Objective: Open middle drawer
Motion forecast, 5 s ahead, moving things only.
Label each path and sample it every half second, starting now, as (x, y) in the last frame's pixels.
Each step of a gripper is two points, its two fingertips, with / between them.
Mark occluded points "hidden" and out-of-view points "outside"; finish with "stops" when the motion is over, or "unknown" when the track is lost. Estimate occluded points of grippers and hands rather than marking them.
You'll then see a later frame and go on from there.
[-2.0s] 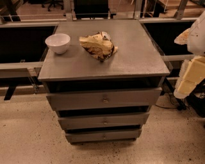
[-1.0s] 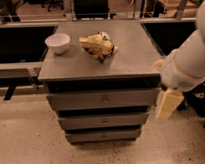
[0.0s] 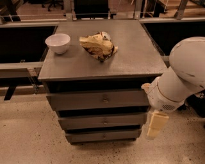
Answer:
robot gripper: (142, 87)/(150, 138) (141, 99)/(149, 149) (137, 108)/(145, 156) (136, 111)/(143, 158) (133, 120)/(138, 163) (131, 121)/(136, 163) (129, 120)/(135, 159) (130, 116)/(136, 153) (129, 112)/(137, 146) (131, 110)/(136, 142) (131, 108)/(135, 139)

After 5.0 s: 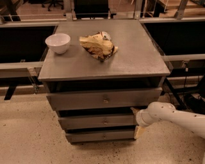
grey drawer with round knob: (104, 119) (104, 119) (104, 119) (104, 122) (104, 125) (104, 127) (104, 127) (104, 127) (104, 127) (104, 127) (104, 128)
robot gripper: (131, 108)/(135, 139) (131, 109)/(133, 131) (130, 111)/(131, 125) (130, 116)/(132, 133) (129, 121)/(133, 140) (129, 128)/(134, 148) (130, 139)/(136, 153) (129, 126)/(139, 158) (129, 121)/(138, 154) (130, 121)/(136, 148) (130, 126)/(134, 144)

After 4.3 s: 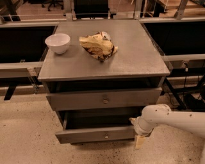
grey drawer with round knob: (104, 127) (104, 128) (105, 129) (105, 131) (105, 132) (105, 132) (105, 132) (105, 132) (105, 133) (105, 135) (106, 137)
robot gripper: (129, 119)/(137, 149) (130, 124)/(135, 146) (131, 129)/(133, 142) (131, 134)/(132, 141) (131, 135)/(132, 142) (130, 134)/(134, 150) (129, 135)/(134, 152) (130, 135)/(133, 152) (130, 137)/(133, 152) (131, 140)/(133, 151) (132, 142)/(133, 150)

